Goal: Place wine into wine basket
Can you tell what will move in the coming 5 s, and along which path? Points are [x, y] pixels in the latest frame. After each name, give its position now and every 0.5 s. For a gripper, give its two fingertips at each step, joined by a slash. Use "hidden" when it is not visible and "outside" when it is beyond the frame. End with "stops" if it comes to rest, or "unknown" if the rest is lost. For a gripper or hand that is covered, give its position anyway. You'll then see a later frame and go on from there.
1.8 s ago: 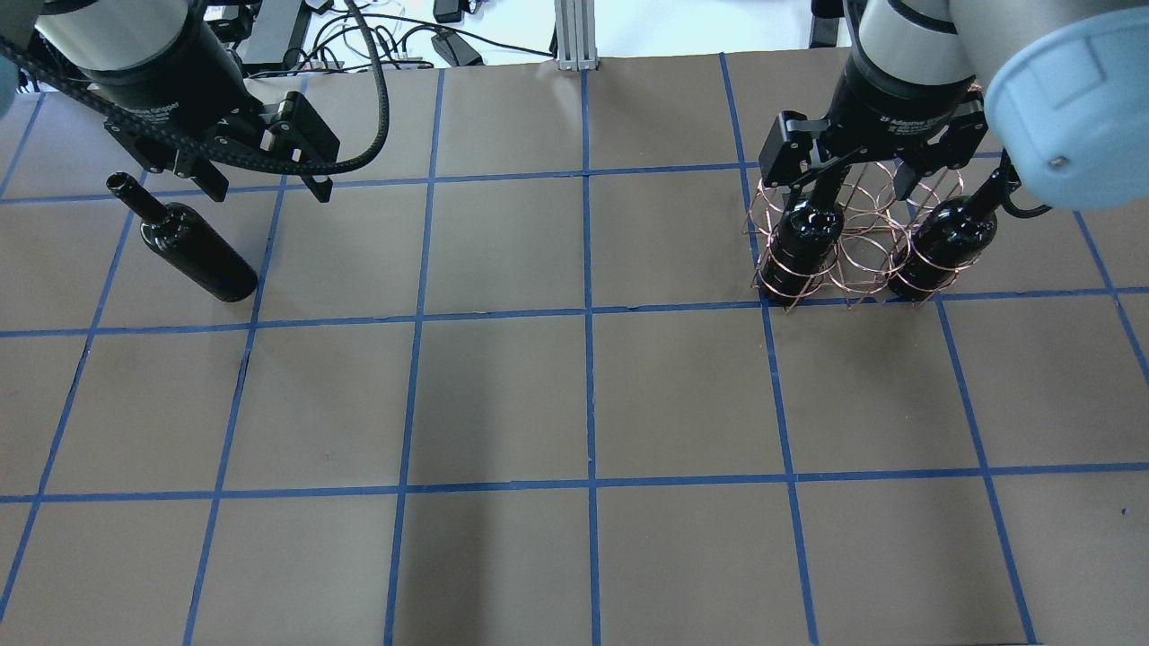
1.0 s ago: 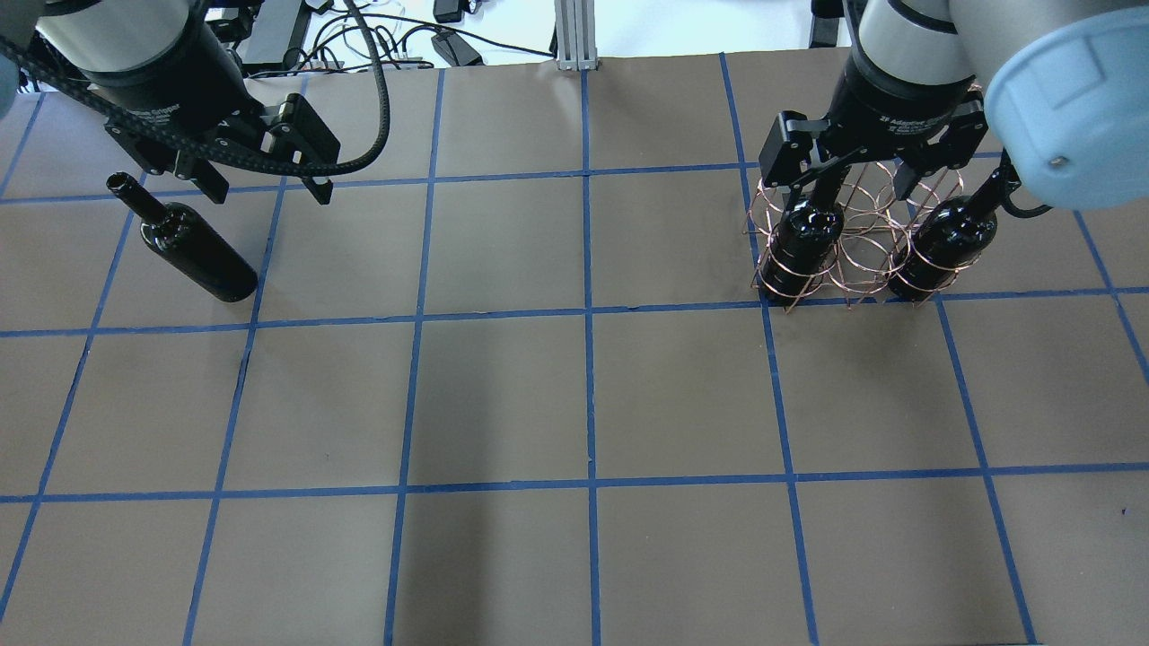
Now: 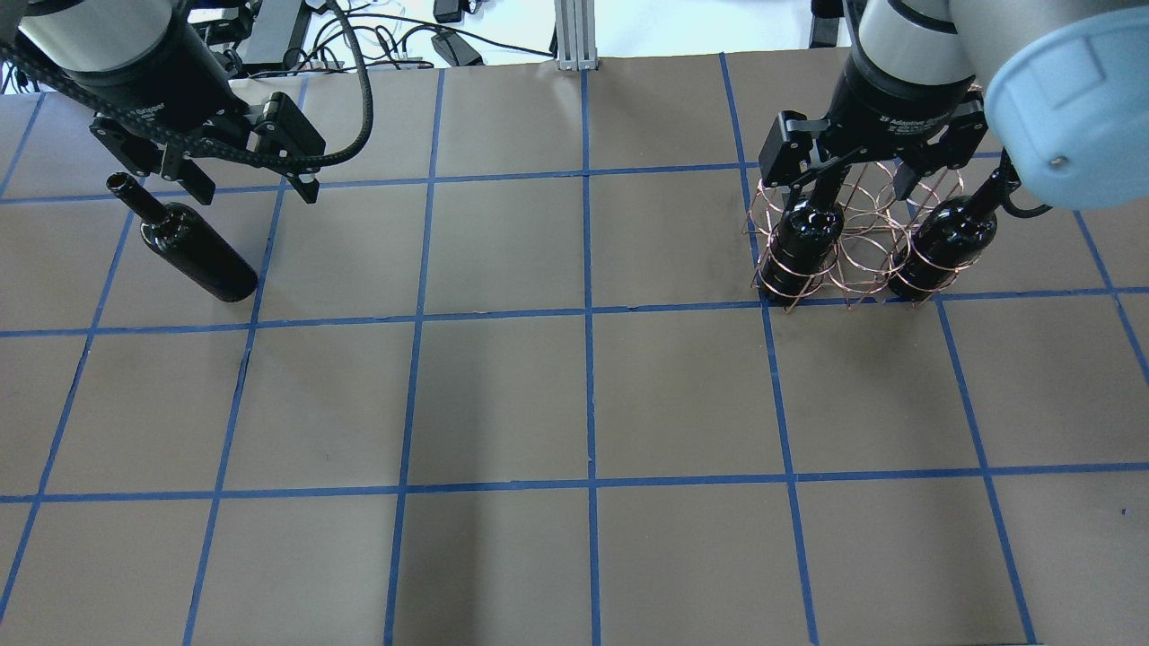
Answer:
robot's left gripper: [215, 196]/[311, 194] [210, 196]/[307, 194] [137, 187]/[232, 184] [36, 165]/[126, 167] [50, 159]/[128, 165] [84, 170]/[154, 175] [104, 180]/[169, 185] [120, 191]/[172, 195] [119, 198]/[166, 203] [122, 203]/[160, 208] [128, 203]/[160, 207]

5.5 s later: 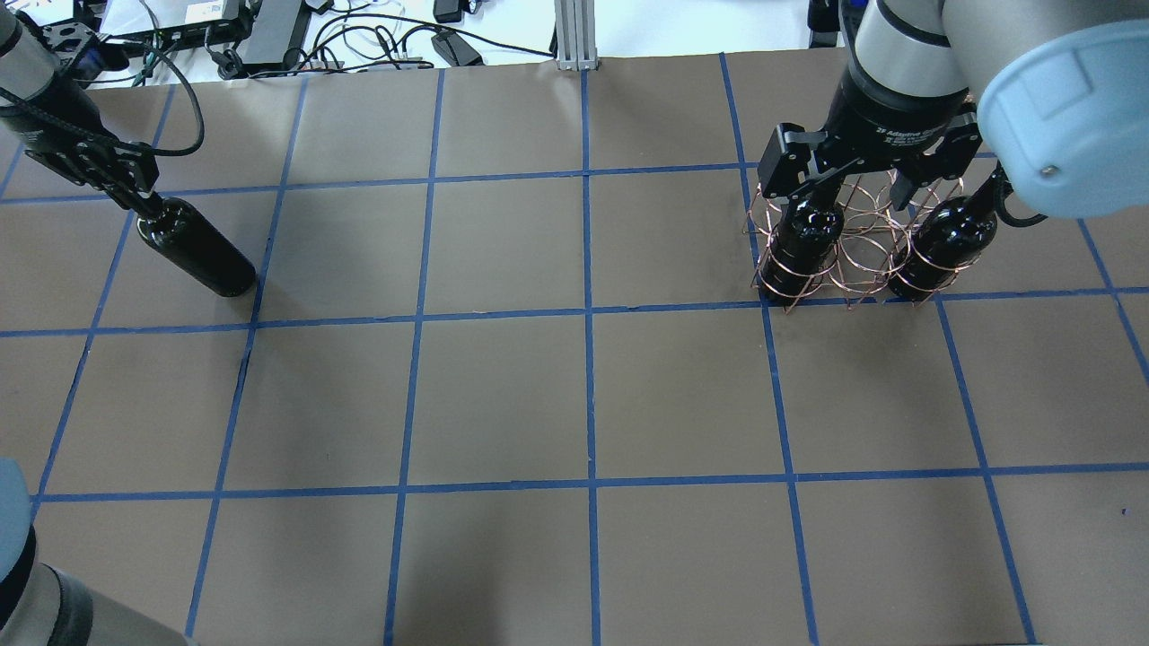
dark wine bottle: [187, 239] [208, 212] [250, 205] [391, 255] [504, 338] [535, 367] [546, 383] stops
robot's left gripper: [129, 199]/[152, 202] [141, 171]/[167, 173] [233, 171]/[261, 171] [379, 235]/[408, 234] [486, 313]/[515, 314] [510, 344]/[539, 345] [518, 354]/[547, 356] [520, 356]/[549, 358] [499, 346]/[563, 351] [456, 280]/[546, 281] [324, 195]/[417, 187]

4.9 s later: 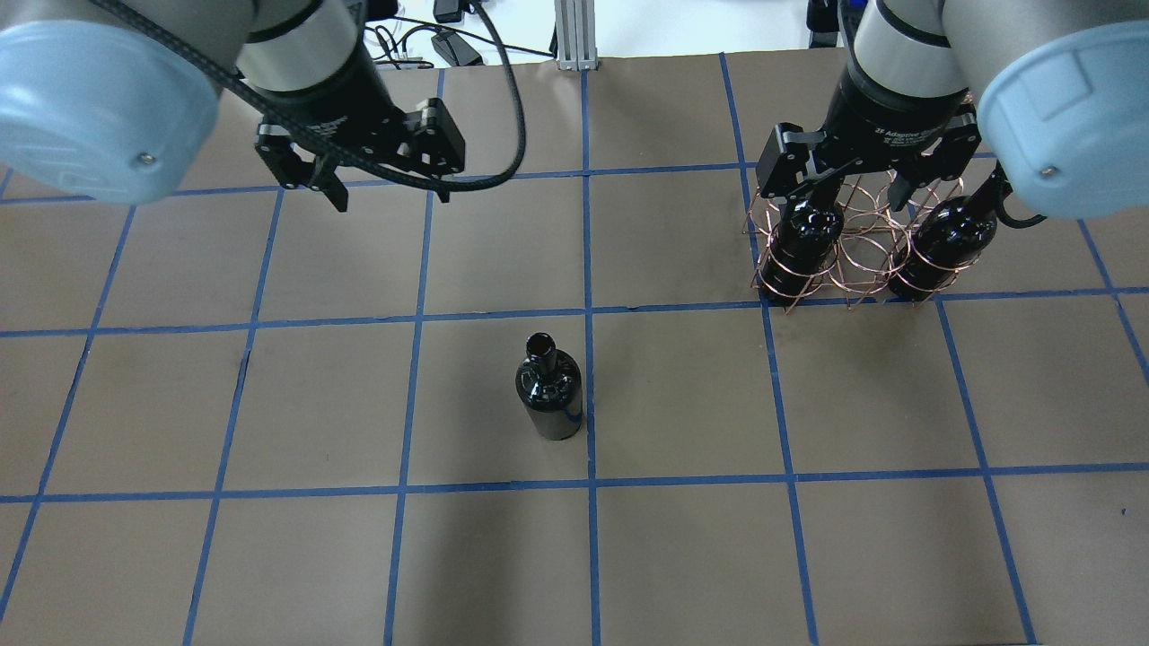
robot's left gripper: [353, 205]/[446, 196] [246, 188]/[339, 175] [204, 184]/[297, 168] [183, 190]/[277, 171] [190, 204]/[283, 183] [188, 208]/[282, 188] stops
robot's right gripper: [787, 210]/[888, 202] [786, 210]/[888, 202] [786, 210]/[888, 203] [786, 210]/[887, 203] [785, 209]/[886, 202] [771, 192]/[873, 187] [586, 222]/[682, 226] [502, 331]/[590, 340] [495, 367]/[576, 375] [520, 362]/[555, 366] [520, 357]/[555, 360]

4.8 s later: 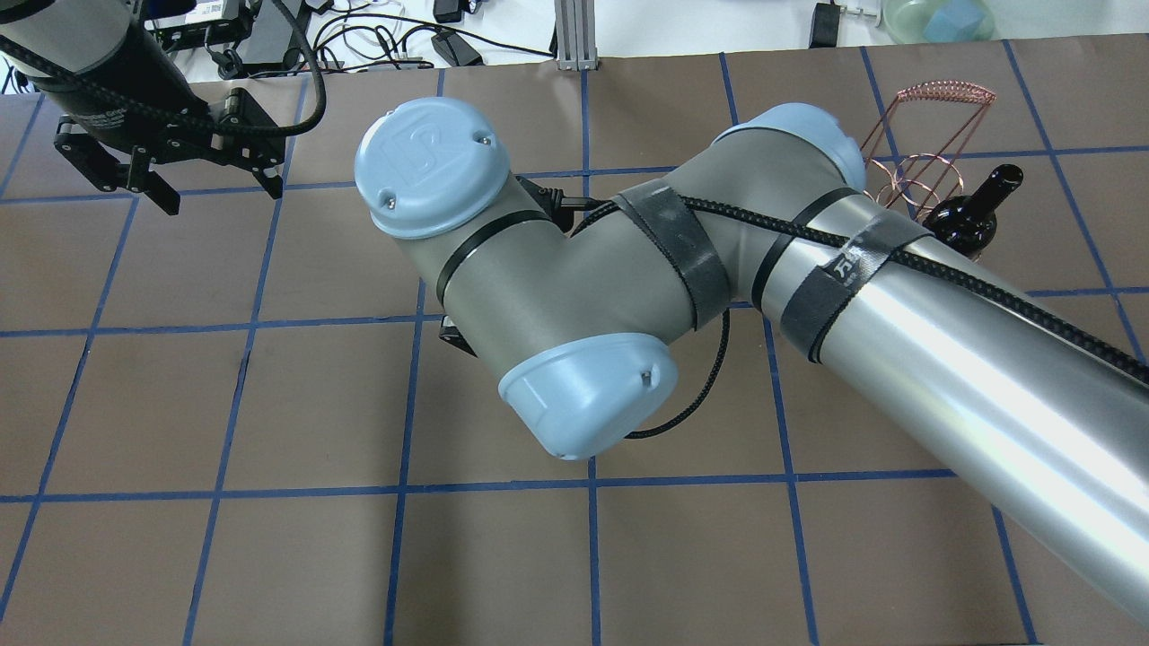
dark wine bottle: hidden hidden [550, 388] [556, 389] [577, 359] [695, 325] [845, 278] [911, 204] [922, 180] [903, 207] [888, 224]
robot's right gripper: [520, 358]/[554, 361] [513, 353]/[565, 359] [516, 339]/[585, 346] [537, 342]/[568, 344] [550, 315]/[580, 317] [697, 262]/[731, 261] [896, 191]/[933, 186] [962, 103]/[998, 99] [944, 101]/[977, 97] [927, 129]/[958, 125] [903, 162]/[932, 158]

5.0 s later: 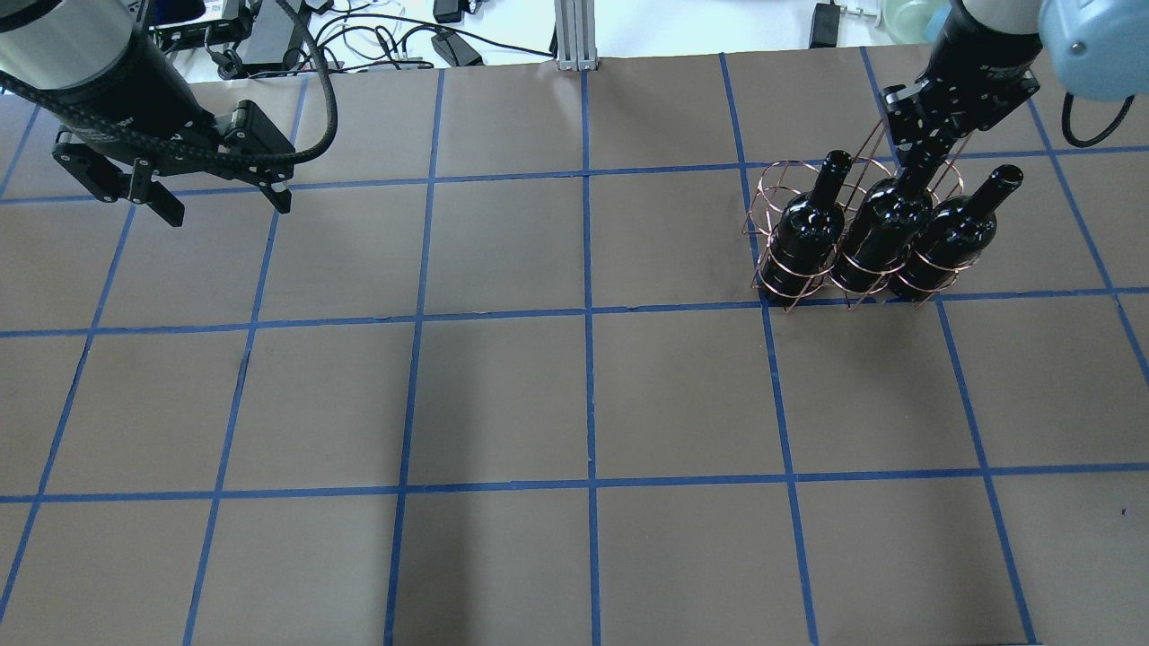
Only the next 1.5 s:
robot's right gripper: [903, 163]/[931, 159] [899, 141]/[971, 130] [881, 121]/[989, 116] [786, 149]/[895, 152]

